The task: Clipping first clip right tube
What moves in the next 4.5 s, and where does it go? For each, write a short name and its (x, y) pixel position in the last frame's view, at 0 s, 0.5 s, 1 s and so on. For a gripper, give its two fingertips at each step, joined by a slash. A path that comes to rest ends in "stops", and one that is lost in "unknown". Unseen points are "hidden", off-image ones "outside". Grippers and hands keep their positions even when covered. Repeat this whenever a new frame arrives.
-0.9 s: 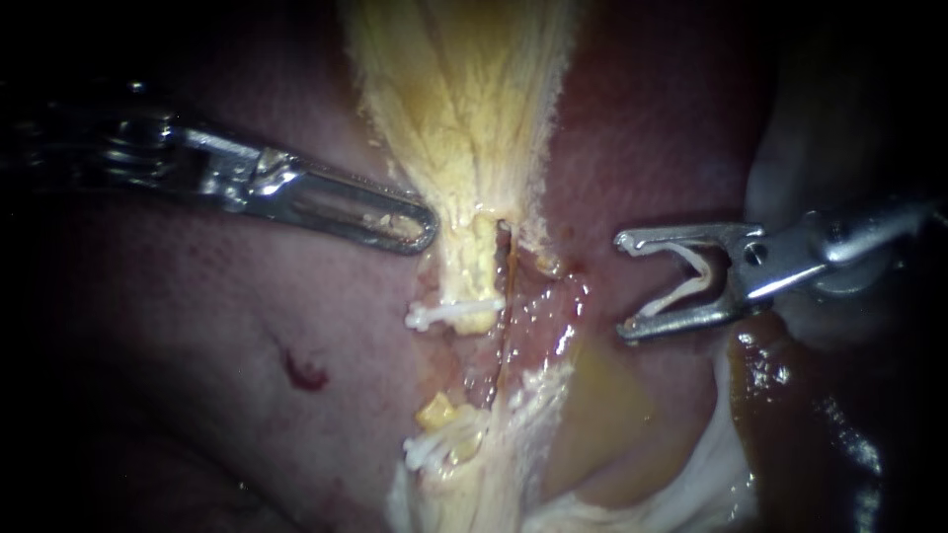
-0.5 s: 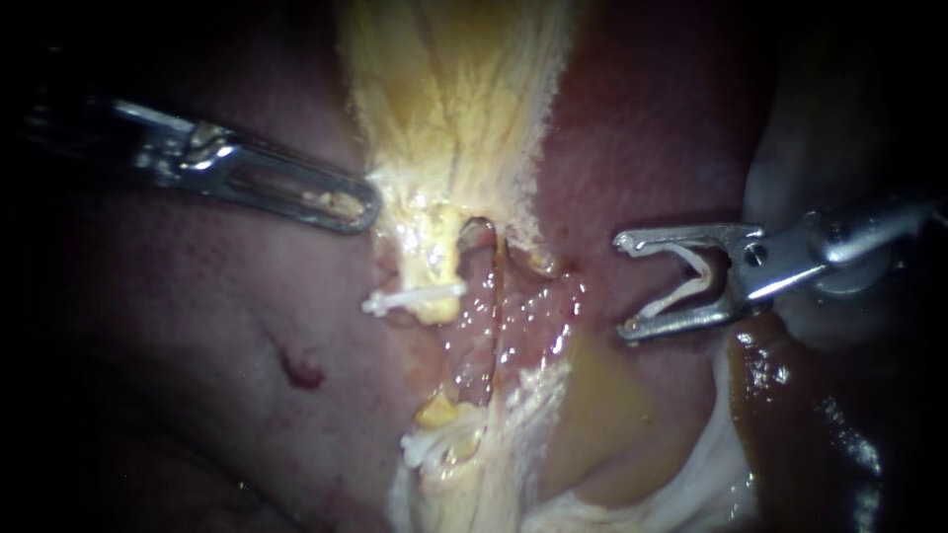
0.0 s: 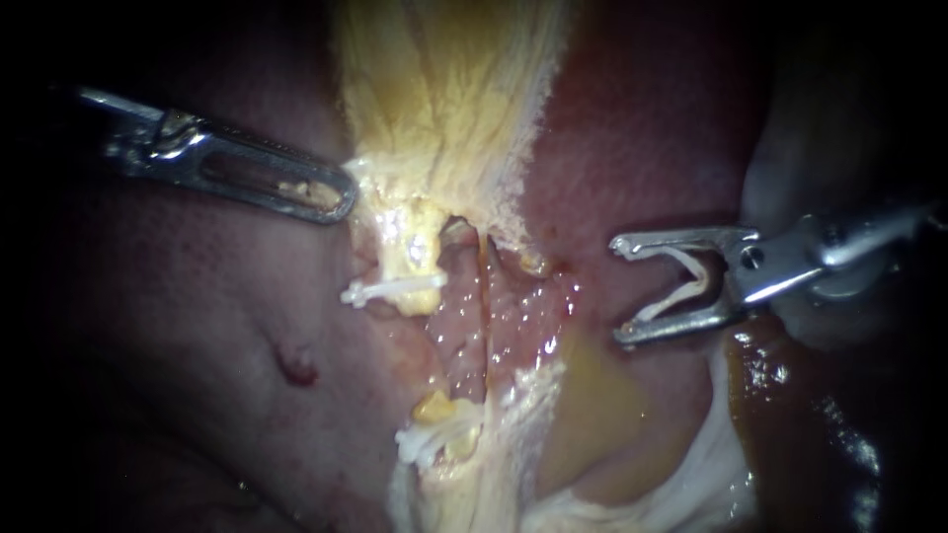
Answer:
white surgical clip: (670, 281) (600, 324) (545, 350) (516, 359) (505, 390) (500, 417) (504, 426) (506, 428) (503, 419) (501, 409)
right gripper: (613, 244)/(618, 338) (549, 289)/(551, 376) (497, 318)/(498, 400) (466, 330)/(470, 408) (448, 367)/(464, 444) (439, 397)/(459, 473) (444, 404)/(464, 483) (447, 410)/(464, 480) (447, 413)/(458, 458) (446, 415)/(452, 437)

